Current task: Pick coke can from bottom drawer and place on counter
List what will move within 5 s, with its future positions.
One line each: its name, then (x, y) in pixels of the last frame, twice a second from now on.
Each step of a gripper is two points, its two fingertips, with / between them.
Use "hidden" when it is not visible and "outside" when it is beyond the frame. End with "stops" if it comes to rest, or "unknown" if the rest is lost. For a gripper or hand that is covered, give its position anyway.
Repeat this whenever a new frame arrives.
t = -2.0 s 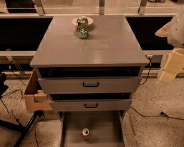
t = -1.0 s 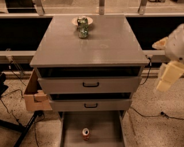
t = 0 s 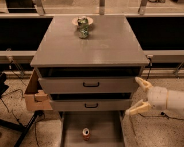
white gripper with yellow fingers: (126, 113)/(136, 78) (126, 118)/(139, 83) (121, 120)/(133, 86) (114, 124)/(125, 91) (105, 132)/(115, 102) (98, 137)/(108, 110) (95, 138)/(105, 112) (91, 139)/(99, 114) (87, 140)/(95, 116) (85, 141)/(91, 118) (84, 140)/(89, 122)

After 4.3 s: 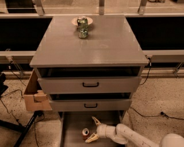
red coke can: (86, 134) (86, 134) (86, 134) (91, 132) (106, 126) (120, 120) (127, 114) (131, 108) (137, 100) (147, 78) (152, 51)
white gripper with yellow fingers: (86, 141)/(92, 117) (84, 140)/(90, 121) (83, 139)/(87, 125) (87, 135)/(90, 125) (102, 128)/(104, 118) (117, 121)/(118, 111) (124, 115)/(126, 105) (128, 109)/(130, 99) (135, 100)/(136, 90) (145, 78)/(147, 68) (149, 48)/(152, 40)

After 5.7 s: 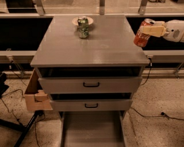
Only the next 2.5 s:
red coke can: (144, 33) (131, 37) (127, 39) stops
white gripper with yellow fingers: (140, 29)/(145, 23) (126, 35)/(130, 28) (121, 36)/(125, 29) (121, 37)/(125, 29) (121, 40)/(125, 28) (122, 42)/(126, 27)

